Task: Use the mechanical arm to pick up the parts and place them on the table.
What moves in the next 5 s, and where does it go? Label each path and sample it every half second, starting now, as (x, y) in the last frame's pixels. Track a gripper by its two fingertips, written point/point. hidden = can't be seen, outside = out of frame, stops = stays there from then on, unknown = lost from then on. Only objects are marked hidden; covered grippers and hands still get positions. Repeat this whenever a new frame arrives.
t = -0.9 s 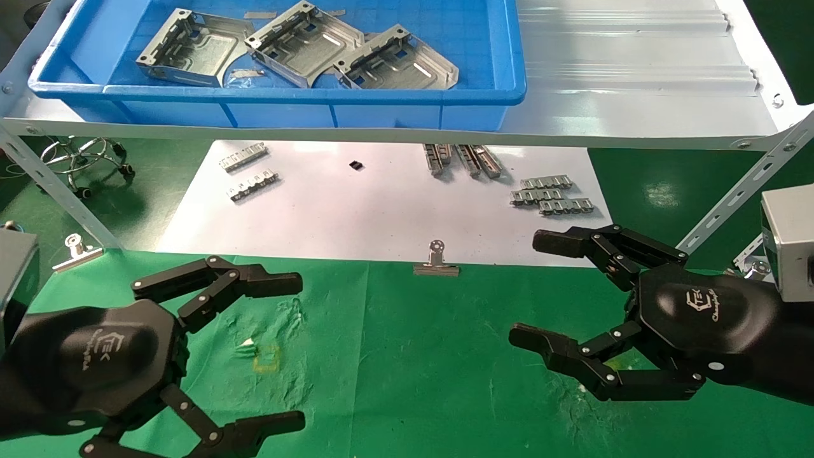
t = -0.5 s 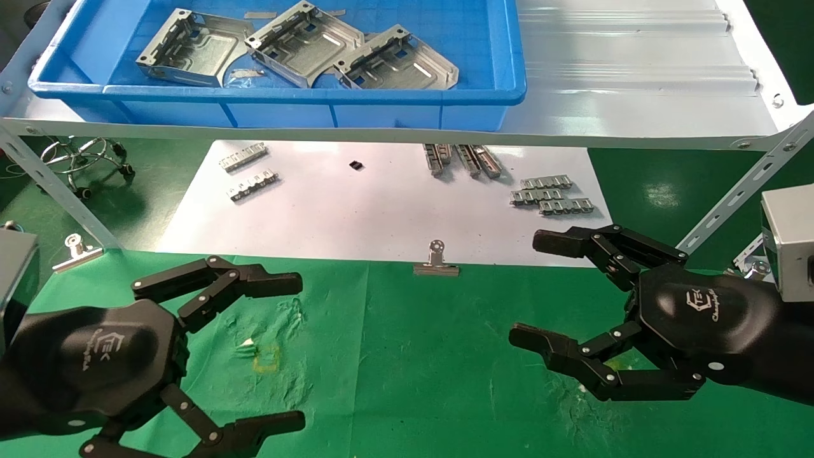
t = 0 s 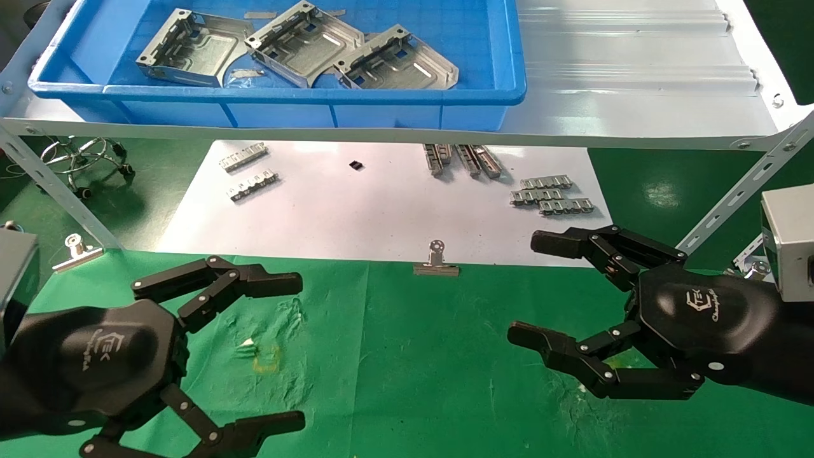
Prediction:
silver metal bracket: (396, 64) (396, 64) (396, 64) (396, 64) (396, 64) (396, 64) (394, 62) (388, 45) (379, 28) (346, 81) (287, 201)
robot's left gripper: (281, 415)/(283, 304) (334, 249)/(315, 167) (390, 99)/(358, 47) (392, 58)/(355, 17) (396, 64)/(359, 26) (395, 70)/(363, 37) (388, 57)/(369, 37) (378, 26)/(370, 19) outside (349, 25)/(345, 12) (298, 154)/(297, 140)
robot's right gripper: (481, 328)/(500, 241) (475, 317)/(492, 246) (470, 295)/(479, 261) (471, 281)/(473, 272) stops

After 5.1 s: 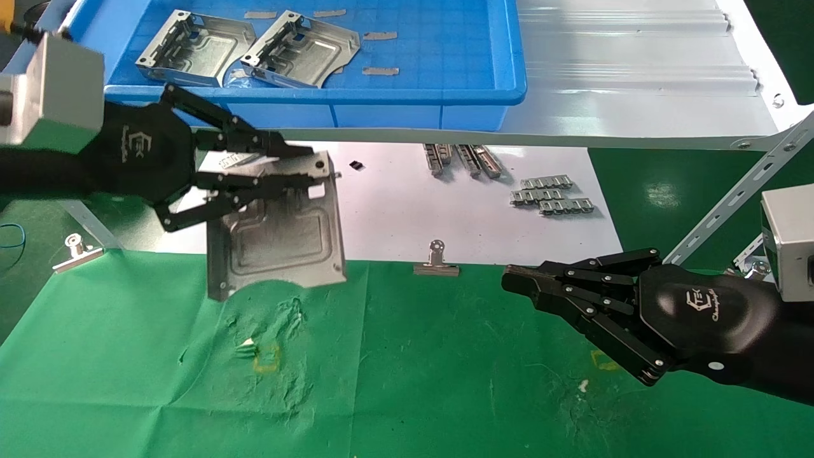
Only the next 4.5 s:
silver metal bracket: (275, 225) (247, 399) (256, 379) (266, 365) stops
robot's left gripper: (292, 190)/(291, 176) (273, 347)/(276, 336) (274, 357)/(277, 347) (282, 346)/(284, 337) (280, 342)/(284, 328) (288, 347)/(293, 312) (307, 363)/(310, 301) (310, 372)/(309, 294) (296, 390)/(296, 297) (273, 432)/(279, 316)
robot's right gripper: (471, 279)/(472, 274) (471, 279)/(472, 274) (471, 279)/(472, 274) (471, 279)/(472, 274) (471, 279)/(472, 274) (471, 279)/(472, 274) (470, 285)/(474, 269) (471, 304)/(484, 254) (478, 323)/(496, 243) (482, 329)/(501, 240)

